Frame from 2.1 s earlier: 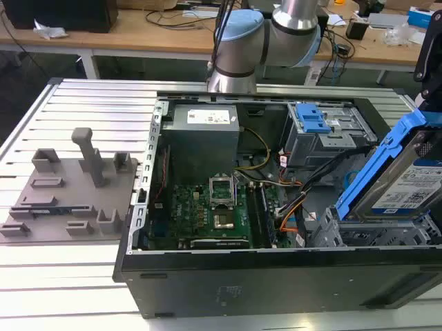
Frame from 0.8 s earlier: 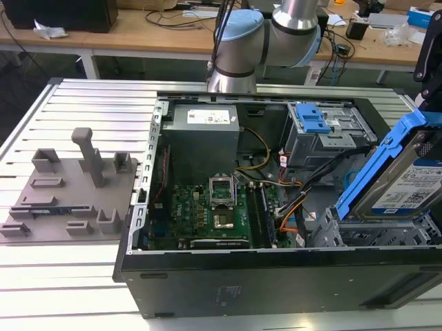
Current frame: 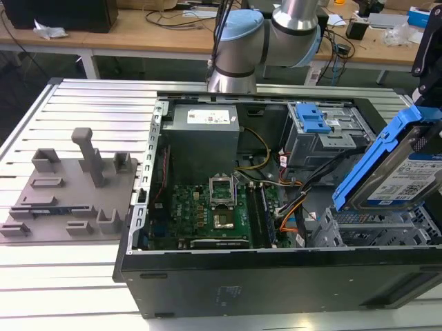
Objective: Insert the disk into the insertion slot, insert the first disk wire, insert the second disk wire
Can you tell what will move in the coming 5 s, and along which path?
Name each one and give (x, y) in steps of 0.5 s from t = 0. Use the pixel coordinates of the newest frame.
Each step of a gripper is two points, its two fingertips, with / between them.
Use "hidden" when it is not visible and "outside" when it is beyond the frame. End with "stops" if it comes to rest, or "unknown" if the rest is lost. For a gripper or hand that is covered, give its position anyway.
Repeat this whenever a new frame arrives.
gripper: (409, 131)/(422, 150) (409, 131)/(423, 151) (410, 132)/(424, 151) (410, 133)/(424, 152) (411, 133)/(425, 152) (412, 133)/(427, 153) (412, 133)/(426, 153) (409, 131)/(423, 150) (407, 132)/(421, 151) (405, 136)/(418, 155) (403, 138)/(416, 157)

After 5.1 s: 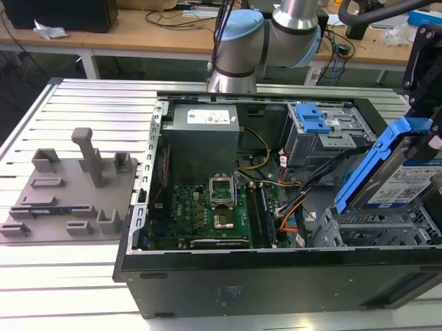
hard disk in blue caddy: (410, 172) (408, 174) (407, 176) (406, 177) (405, 178) (404, 180) (402, 182) (396, 189) (382, 204) (369, 219) (356, 233)
gripper: (402, 139)/(415, 158) (400, 142)/(413, 161) (399, 144)/(411, 163) (399, 146)/(411, 165) (397, 148)/(409, 167) (394, 152)/(406, 171) (391, 156)/(402, 175) (387, 161)/(398, 180) (383, 167)/(393, 185) (377, 166)/(391, 194) (376, 164)/(393, 196)

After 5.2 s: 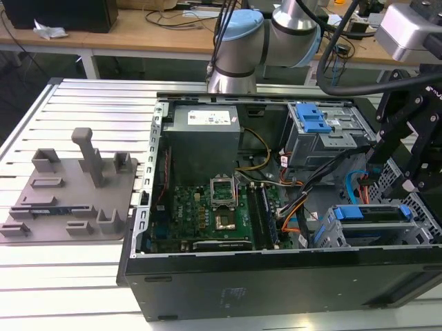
gripper: (376, 164)/(393, 196) (376, 164)/(393, 196) (376, 164)/(393, 196) (374, 163)/(392, 194) (379, 173)/(400, 203) (384, 176)/(405, 206) (383, 177)/(401, 206) (373, 161)/(390, 186) (364, 146)/(379, 167) (369, 143)/(385, 162) (382, 148)/(401, 164)

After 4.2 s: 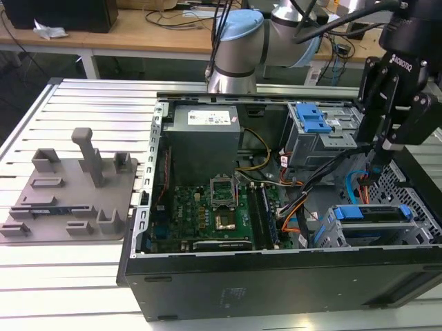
gripper: (363, 142)/(378, 163) (374, 145)/(392, 163) (387, 148)/(407, 164) (392, 149)/(412, 164) (387, 153)/(399, 163) (380, 150)/(389, 157) (377, 149)/(385, 156) (376, 152)/(383, 159) (376, 156)/(383, 164) (375, 159)/(382, 166) (373, 159)/(380, 167)

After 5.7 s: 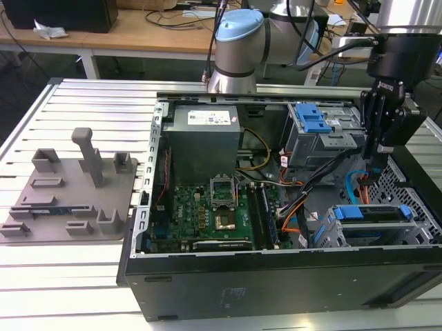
gripper: (371, 159)/(378, 166) (371, 160)/(378, 167) (372, 162)/(379, 169) (372, 163)/(379, 169) (374, 166)/(376, 167) (375, 165)/(377, 167) (377, 168)/(379, 170) (379, 168)/(381, 171) (384, 174)/(386, 177) (387, 181)/(389, 184) (382, 174)/(384, 177)

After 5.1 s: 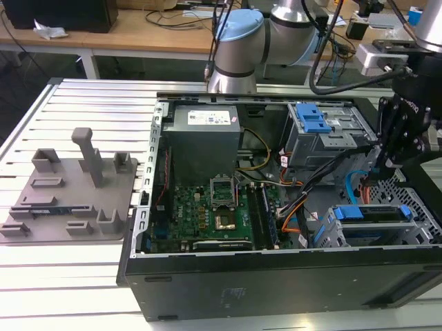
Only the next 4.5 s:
gripper: (382, 173)/(383, 176) (380, 168)/(382, 172) (382, 170)/(383, 173) (386, 175)/(388, 179) (390, 179)/(392, 183) (392, 183)/(394, 187) (394, 187)/(395, 191) (394, 189)/(396, 193) stops

